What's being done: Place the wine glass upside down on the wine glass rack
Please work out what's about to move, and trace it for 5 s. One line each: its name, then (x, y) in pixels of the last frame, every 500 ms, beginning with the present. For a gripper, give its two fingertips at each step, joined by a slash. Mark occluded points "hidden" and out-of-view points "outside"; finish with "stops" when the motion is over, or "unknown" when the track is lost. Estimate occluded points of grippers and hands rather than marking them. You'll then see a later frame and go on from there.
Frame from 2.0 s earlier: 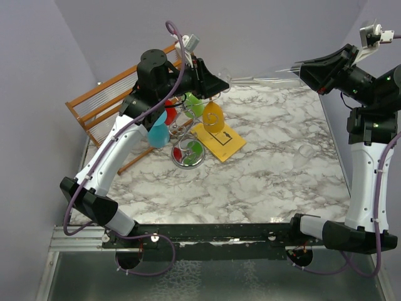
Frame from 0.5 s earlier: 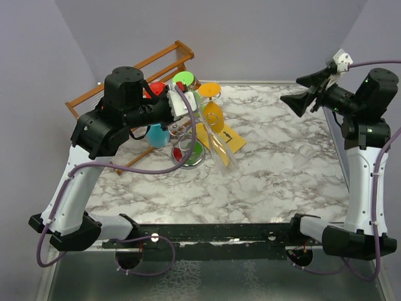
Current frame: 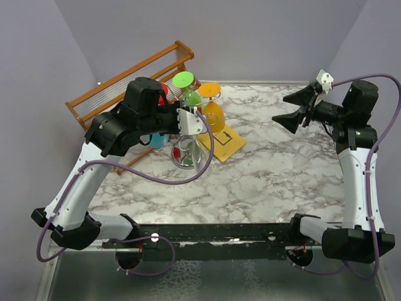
clear wine glass: (195, 149) (191, 150) (186, 148) (183, 149) (178, 152) (179, 157) (182, 159) (184, 158) (180, 154) (182, 151) (180, 150)
robot's left gripper: (185, 116)/(186, 117) (181, 114)/(181, 115) (176, 112)/(176, 112) (172, 114)/(172, 115) (168, 117)/(168, 118) (172, 122)/(172, 123) (177, 124)/(177, 125) (180, 125)/(179, 127) (180, 123)/(180, 129) (179, 125)/(178, 134) (178, 125)/(176, 137)
robot's right gripper: (273, 116)/(283, 99) (273, 117)/(282, 98) (273, 117)/(282, 98) (273, 118)/(282, 99) (273, 118)/(282, 99) (273, 118)/(282, 99) (272, 119)/(282, 100) (272, 120)/(282, 100) (273, 122)/(283, 103) (273, 125)/(283, 106) (281, 122)/(296, 109)

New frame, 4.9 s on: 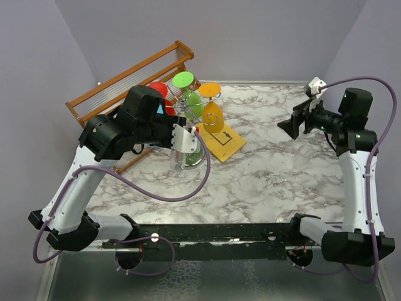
clear wine glass: (179, 150) (182, 149) (183, 148) (182, 147) (184, 149) (184, 148) (180, 144) (182, 147) (182, 147) (182, 145) (182, 142)
clear wine glass: (300, 160) (300, 160) (300, 160) (300, 160) (301, 132) (295, 98) (278, 75) (267, 76) (263, 83) stops
robot's left gripper: (178, 125)/(177, 136) (177, 123)/(175, 147) (180, 115)/(180, 144) (180, 114)/(180, 143) (181, 109)/(183, 138) (181, 100)/(189, 130) (183, 85)/(202, 107) (200, 78)/(217, 88) (210, 74)/(221, 80) (215, 81)/(221, 83) (219, 81)/(221, 82)
robot's right gripper: (278, 123)/(293, 108) (298, 123)/(318, 114) (306, 145)/(322, 140) (307, 153)/(314, 151) (311, 133)/(313, 133) (305, 92)/(307, 92) (299, 64)/(300, 63) (289, 70)/(290, 69) (286, 75)/(286, 74) stops

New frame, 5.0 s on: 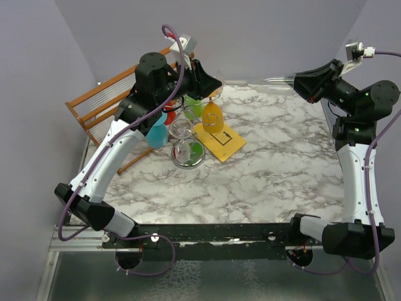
clear wine glass: (263, 85) (255, 86) (248, 87) (241, 91) (237, 107) (232, 126) (228, 135) (221, 134) (214, 134) (211, 138) (211, 140)
robot's left gripper: (219, 81)/(221, 82) (220, 82)/(220, 83) (211, 76)/(212, 76) (197, 67)/(198, 67) (199, 73)/(200, 74) (217, 99)/(218, 100) (219, 109)/(219, 110) (211, 104)/(211, 105) (206, 105)/(206, 106) (203, 112)/(203, 113) (205, 114)/(205, 115)
robot's right gripper: (285, 76)/(285, 75) (284, 78)/(285, 76) (281, 85)/(286, 78) (284, 84)/(298, 71) (286, 93)/(302, 80) (276, 117)/(289, 108) stops

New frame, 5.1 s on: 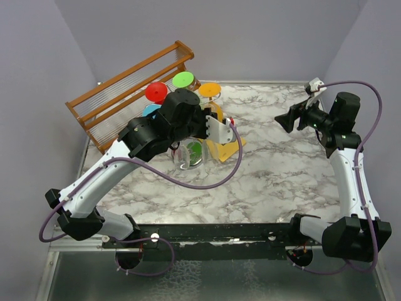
robot's left gripper: (206, 115)/(206, 116) (208, 116)/(208, 117) (211, 114)/(211, 115) (214, 116)/(214, 118) (214, 116)/(214, 117) (215, 114)/(215, 119) (216, 115)/(217, 121) (218, 113)/(219, 122) (219, 114)/(220, 124) (220, 116)/(221, 129) (195, 98)/(205, 127)

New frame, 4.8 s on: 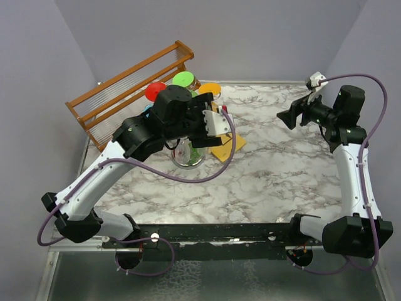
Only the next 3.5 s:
robot's left gripper: (211, 107)/(216, 133) (139, 78)/(164, 100) (79, 92)/(114, 96) (85, 104)/(118, 106) (86, 114)/(118, 116) (81, 117)/(113, 116) stops
robot's right gripper: (278, 113)/(292, 103) (264, 114)/(280, 101) (284, 102)/(312, 90) (291, 109)/(320, 97) (293, 116)/(322, 104) stops

